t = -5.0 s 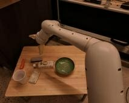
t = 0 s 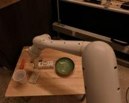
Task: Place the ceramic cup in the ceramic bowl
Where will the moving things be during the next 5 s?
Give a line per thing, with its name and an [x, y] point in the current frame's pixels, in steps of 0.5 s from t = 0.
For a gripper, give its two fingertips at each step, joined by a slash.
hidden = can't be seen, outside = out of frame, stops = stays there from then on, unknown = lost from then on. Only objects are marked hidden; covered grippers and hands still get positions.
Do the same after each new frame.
robot's right gripper: [34, 66]/[22, 53] [34, 67]/[22, 54] [34, 68]/[22, 55] [34, 69]/[22, 56] [34, 70]/[22, 57] [34, 70]/[22, 57] [36, 67]/[22, 56] [35, 65]/[20, 56] [32, 63]/[14, 59] [31, 63]/[14, 58] [32, 64]/[14, 60]

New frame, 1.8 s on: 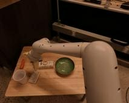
robot's right gripper: [34, 70]/[22, 56] [34, 70]/[22, 57] [35, 69]/[23, 56] [36, 66]/[21, 56] [34, 64]/[16, 58] [32, 63]/[14, 58] [32, 64]/[14, 60] [32, 63]/[15, 63] [32, 65]/[15, 64] [32, 66]/[13, 68] [31, 68]/[12, 71]

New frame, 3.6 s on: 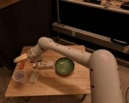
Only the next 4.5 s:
robot's right gripper: [32, 63]/[16, 63] [33, 65]/[14, 65] [32, 66]/[13, 68] [31, 68]/[12, 72] [31, 67]/[12, 74] [31, 68]/[12, 74] [31, 69]/[13, 75] [31, 69]/[13, 75] stops

